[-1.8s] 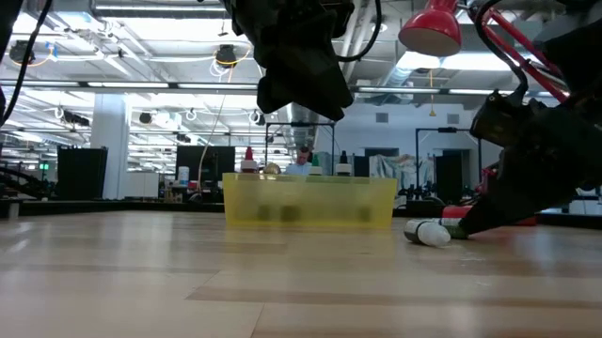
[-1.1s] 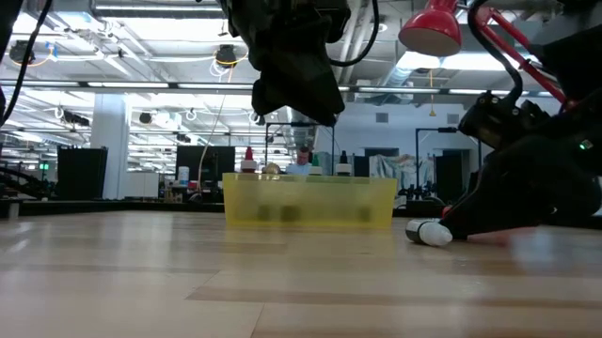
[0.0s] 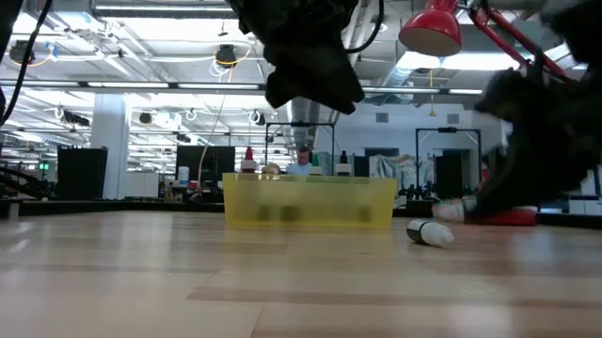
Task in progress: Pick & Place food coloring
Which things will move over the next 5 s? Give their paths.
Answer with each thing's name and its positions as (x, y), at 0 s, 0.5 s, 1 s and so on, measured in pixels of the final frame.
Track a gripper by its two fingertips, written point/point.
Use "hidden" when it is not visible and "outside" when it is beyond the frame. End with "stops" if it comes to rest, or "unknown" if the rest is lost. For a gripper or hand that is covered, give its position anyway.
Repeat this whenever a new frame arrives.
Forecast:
green food coloring bottle with white cap: (460, 210) (471, 110) (463, 46) (442, 16) (434, 6) (429, 2) (427, 1) (430, 1) (415, 27) (307, 152) (293, 187)
robot's left gripper: (355, 110)/(362, 100) (409, 44)/(416, 36) (420, 22)/(428, 10) (422, 15)/outside (421, 9)/outside (422, 6)/outside (424, 3)/outside outside (419, 24)/(423, 19) (310, 154)/(314, 153) (294, 188)/(298, 188)
robot's right gripper: (464, 227)/(461, 226) (479, 118)/(476, 121) (472, 56)/(468, 61) (451, 26)/(447, 31) (448, 6)/(444, 11) outside/(440, 0) (432, 8)/(429, 12) (434, 7)/(430, 12) (469, 3)/(452, 31) (512, 52)/(495, 75) (515, 57)/(499, 79)

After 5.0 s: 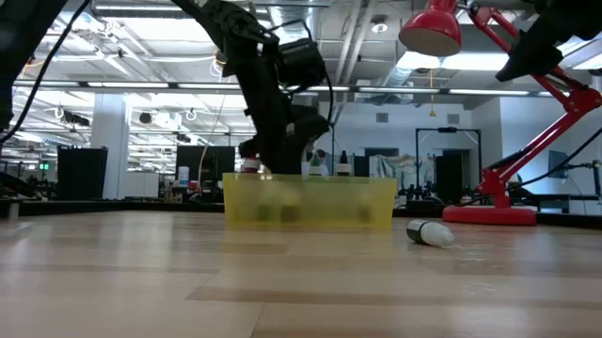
green food coloring bottle with white cap: (293, 187) (294, 186) (301, 169) (298, 173) (294, 186) (293, 198) stops
robot's left gripper: (296, 187)/(300, 187) (294, 186)/(298, 186) (298, 175)/(301, 175) (300, 174)/(303, 174) (292, 198)/(295, 199) (291, 200)/(294, 201) (288, 198)/(295, 200) (299, 142)/(309, 136) (258, 100)/(266, 84) (202, 82)/(203, 67) (191, 80)/(191, 68)
robot's right gripper: (515, 57)/(499, 79) (515, 57)/(498, 79) (514, 57)/(498, 79) (513, 57)/(497, 79) (507, 77)/(493, 94) (506, 83)/(492, 98) (507, 83)/(492, 98) (511, 83)/(492, 96) (477, 118)/(448, 105) (449, 192)/(416, 170) (438, 234)/(408, 219)

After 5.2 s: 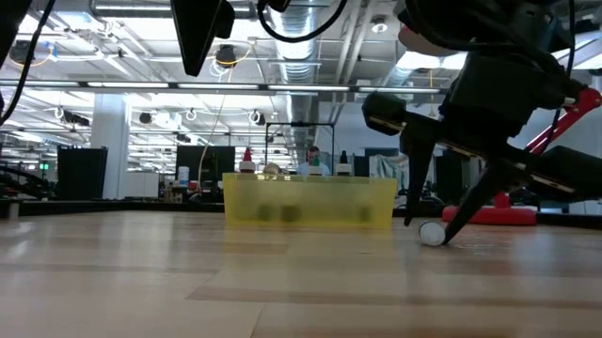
blue food coloring bottle with white cap: (432, 234) (436, 234) (457, 166) (478, 99) (501, 8) hidden hidden hidden hidden (396, 51) (346, 94)
robot's left gripper: (189, 75)/(188, 62) (189, 75)/(189, 62) (196, 78)/(197, 68) (208, 82)/(210, 75) (378, 39)/(392, 30) outside outside outside outside outside (334, 112)/(337, 111)
robot's right gripper: (436, 242)/(406, 227) (466, 250)/(436, 241) (459, 248)/(436, 243) (485, 193)/(477, 193) (522, 37)/(510, 43) (512, 8)/(502, 13) outside outside outside outside/(474, 2) outside

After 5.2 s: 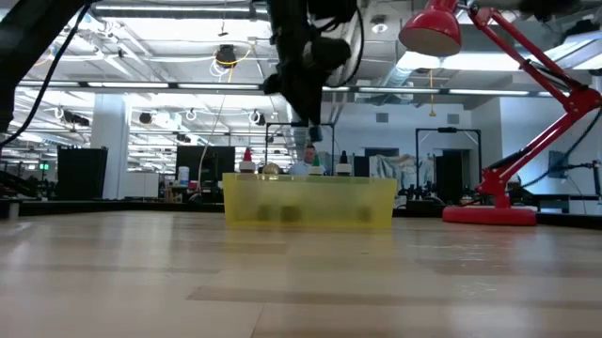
blue food coloring bottle with white cap: (312, 122) (314, 142) (315, 163) (317, 188) (318, 199) stops
robot's left gripper: (313, 126)/(317, 125) (310, 156)/(314, 155) (316, 162)/(319, 161) (312, 207)/(316, 207) (312, 203)/(318, 203) (313, 189)/(325, 186) (302, 132)/(311, 127) (291, 90)/(299, 86) (282, 31)/(291, 26) outside (227, 64)/(230, 64)
robot's right gripper: outside/(523, 1) (539, 65)/(517, 79) (579, 66)/(539, 86) (577, 77)/(538, 93) (579, 79)/(540, 95) (579, 79)/(540, 95) (578, 80)/(540, 95) (536, 61)/(512, 79) (467, 84)/(468, 96) (468, 103)/(478, 112) (469, 104)/(479, 112)

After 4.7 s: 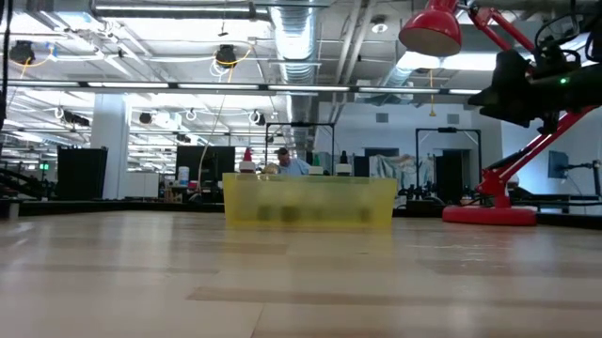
robot's left gripper: outside (248, 85)/(246, 78) (194, 110)/(190, 104) (173, 101)/(167, 95) (166, 108)/(161, 102) (159, 101)/(153, 95) (153, 110)/(146, 105) (149, 121)/(142, 117) (149, 127)/(142, 123) stops

